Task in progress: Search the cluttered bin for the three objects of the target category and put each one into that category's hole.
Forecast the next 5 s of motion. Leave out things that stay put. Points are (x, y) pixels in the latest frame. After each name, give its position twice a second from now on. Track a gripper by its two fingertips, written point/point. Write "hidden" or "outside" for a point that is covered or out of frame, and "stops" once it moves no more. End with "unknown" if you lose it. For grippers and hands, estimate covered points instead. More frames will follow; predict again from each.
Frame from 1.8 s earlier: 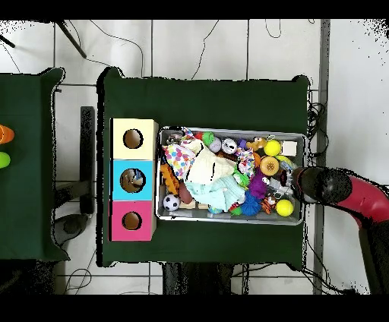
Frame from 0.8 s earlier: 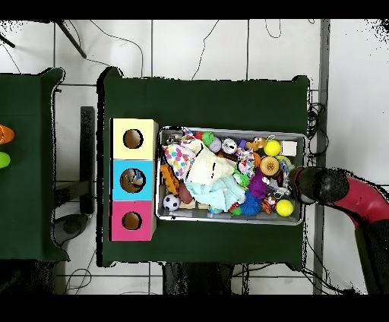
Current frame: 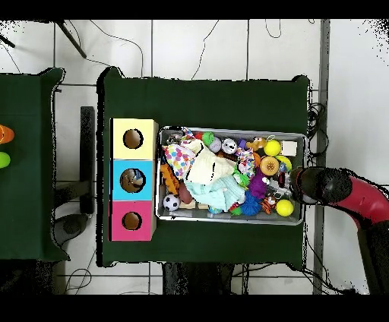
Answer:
gripper: (279, 179)/(290, 180) (283, 182)/(294, 182) (274, 184)/(284, 184) (278, 179)/(288, 180) (281, 180)/(292, 181) (288, 178)/(299, 179) (281, 172)/(291, 173) (281, 169)/(291, 170) stops

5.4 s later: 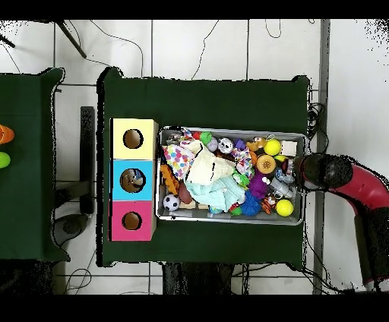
gripper: (284, 166)/(291, 167) (286, 167)/(286, 167) (276, 170)/(276, 170) (282, 167)/(282, 167) (290, 167)/(290, 167) (285, 167)/(288, 167) (277, 166)/(288, 167) (277, 171)/(288, 172) (276, 174)/(287, 175) stops

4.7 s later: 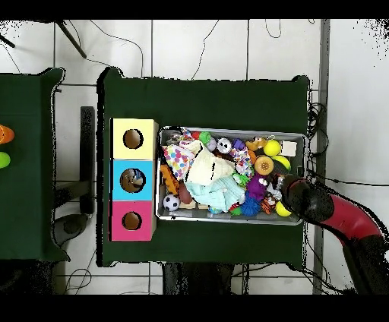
gripper: (275, 175)/(286, 176) (279, 175)/(284, 176) (281, 176)/(281, 176) (281, 176)/(282, 176) (275, 175)/(286, 176) (273, 175)/(283, 176) (267, 179)/(278, 180) (260, 183)/(271, 184) (255, 189)/(265, 190) (259, 192)/(269, 194) (260, 194)/(271, 196)

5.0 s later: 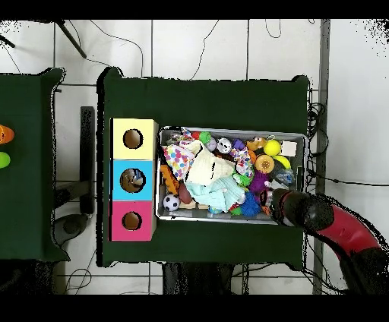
gripper: (260, 194)/(271, 196) (254, 192)/(265, 193) (260, 182)/(271, 183) (267, 178)/(277, 179) (269, 180)/(280, 182) (277, 179)/(287, 181) (285, 173)/(296, 175) (290, 156)/(301, 158) (292, 136)/(303, 136) (276, 139)/(287, 138) (265, 149)/(275, 148)

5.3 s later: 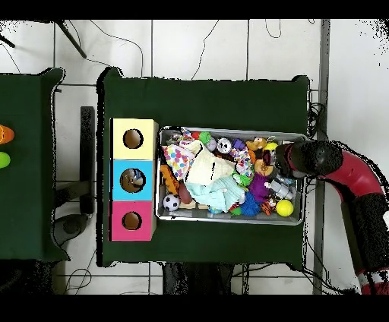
gripper: (261, 157)/(271, 157) (258, 176)/(267, 175) (258, 187)/(267, 183) (258, 180)/(266, 173) (249, 173)/(255, 166) (257, 174)/(264, 167) (282, 174)/(288, 166) (296, 169)/(303, 161) (285, 166)/(291, 158) (274, 167)/(280, 159) (274, 168)/(280, 160)

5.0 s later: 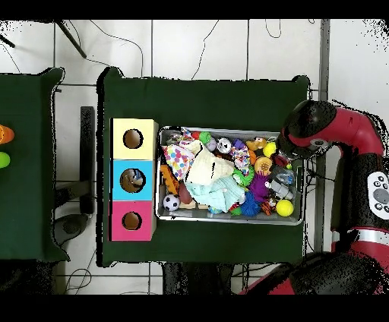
gripper: (274, 168)/(280, 160) (275, 165)/(281, 158) (274, 165)/(280, 158) (275, 165)/(280, 157) (277, 167)/(283, 159) (287, 170)/(293, 163) (289, 171)/(295, 163) (286, 172)/(292, 164) (287, 176)/(293, 169) (291, 179)/(297, 172) (291, 180)/(296, 172)

